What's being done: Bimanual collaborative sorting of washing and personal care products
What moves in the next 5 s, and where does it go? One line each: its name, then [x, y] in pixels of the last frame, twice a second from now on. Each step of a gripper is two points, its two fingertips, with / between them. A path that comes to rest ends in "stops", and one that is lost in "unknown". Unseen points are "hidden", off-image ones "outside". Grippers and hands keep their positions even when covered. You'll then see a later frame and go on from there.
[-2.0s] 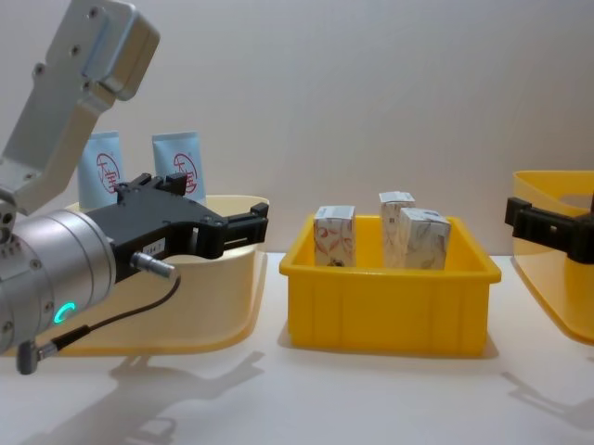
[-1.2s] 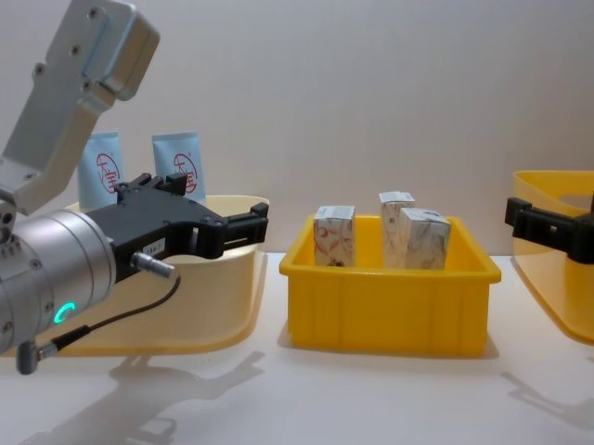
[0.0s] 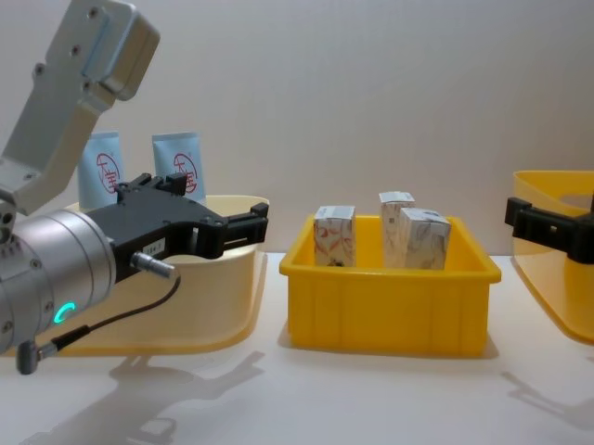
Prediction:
blue and white cleanser tube: [184, 213] [184, 213] [184, 213] [184, 213] [184, 213] [184, 213] [187, 214] [193, 209] [198, 197] [220, 175] [268, 139]
left gripper: [263, 221]/[180, 184] [263, 221]/[180, 184] [246, 210]/[166, 183] [226, 197]/[149, 181] [216, 189]/[143, 184] [227, 194]/[158, 193] [234, 200]/[182, 200] [230, 196]/[203, 195] [226, 181]/[204, 181] [243, 157]/[222, 157] [290, 118]/[267, 119]

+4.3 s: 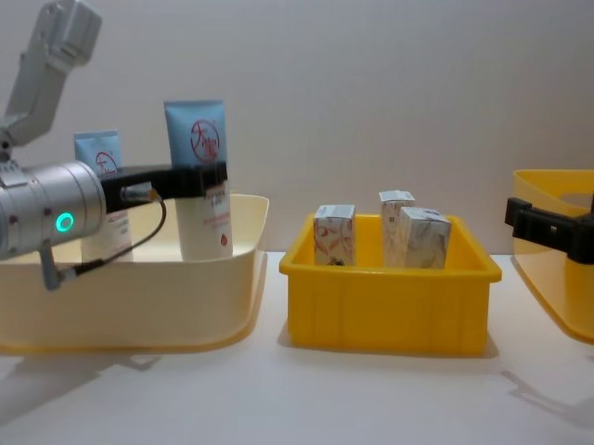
blue and white cleanser tube: [201, 189] [249, 153] [296, 117] [343, 82] [357, 81] [370, 80] [375, 80] [375, 80] [373, 80] [367, 81] [363, 82]
left gripper: [224, 172]/[204, 172] [271, 133]/[249, 134] [318, 95]/[295, 96] [366, 56]/[340, 58] [380, 52]/[352, 56] [394, 49]/[365, 53] [398, 47]/[369, 52] [398, 47]/[369, 52] [398, 47]/[369, 52] [402, 46]/[366, 52] [410, 44]/[356, 53]
right gripper: [511, 211]/[592, 201] [511, 211]/[592, 201] [511, 211]/[592, 201] [511, 211]/[592, 201] [479, 187]/[560, 176] [447, 163]/[526, 151] [395, 140]/[477, 125] [352, 134]/[434, 118] [314, 142]/[394, 124] [307, 142]/[371, 128] [303, 142]/[355, 131]

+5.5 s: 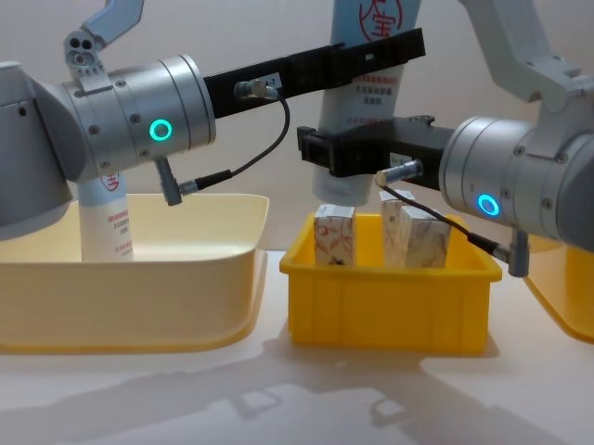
blue and white cleanser tube: [362, 82] [408, 80] [519, 50] hidden hidden hidden hidden hidden hidden hidden hidden
right gripper: [303, 142]/[351, 131] [354, 136]/[401, 127] [462, 111]/[509, 104] outside outside outside outside outside [592, 176]/[592, 168] [592, 175]/[592, 165] [589, 139]/[592, 131]

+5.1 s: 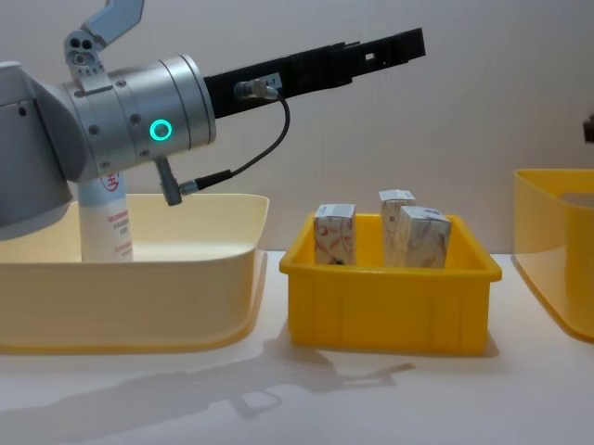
left gripper: [421, 43]/[339, 55] [421, 44]/[339, 55] [414, 56]/[333, 65] [381, 113]/[307, 110] [345, 162]/[271, 147] [301, 197]/[223, 170] [278, 214]/[197, 181] [267, 219]/[185, 183] [263, 221]/[180, 184] stops
right gripper: [588, 130]/[592, 122] [579, 89]/[592, 83] [567, 67]/[592, 63] [546, 124]/[592, 117] [528, 170]/[592, 162] [516, 200]/[592, 190] [497, 215]/[579, 203] [473, 219]/[553, 206] [441, 228]/[517, 213] [401, 239]/[473, 225] [391, 243]/[465, 230]

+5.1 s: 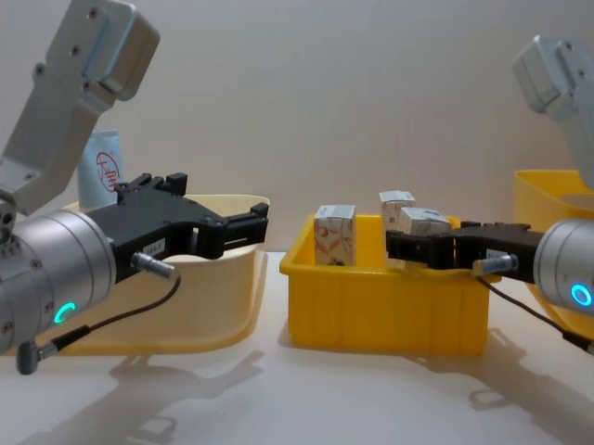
white carton with gray leaf pattern: [421, 262] [421, 262] [419, 262] [412, 262] [416, 235] [432, 177] [460, 122] [530, 92] [575, 107] [586, 133] hidden
right gripper: [391, 244]/[465, 231] [390, 244]/[465, 231] [386, 239]/[451, 228] [388, 235]/[438, 227] [399, 207]/[441, 200] [417, 148]/[460, 142] [445, 93]/[490, 88] [512, 65]/[558, 61] [555, 78]/[592, 74] [564, 103]/[592, 99] [562, 115]/[592, 110]

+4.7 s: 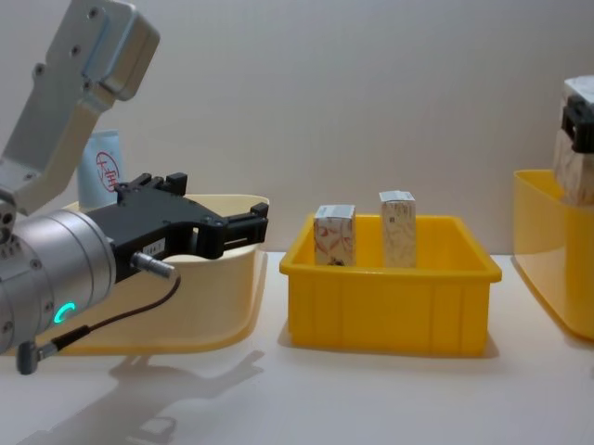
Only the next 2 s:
right gripper: [568, 113]/[592, 108] [557, 116]/[592, 111] [546, 119]/[592, 114] [536, 122]/[592, 117] [520, 86]/[592, 89]

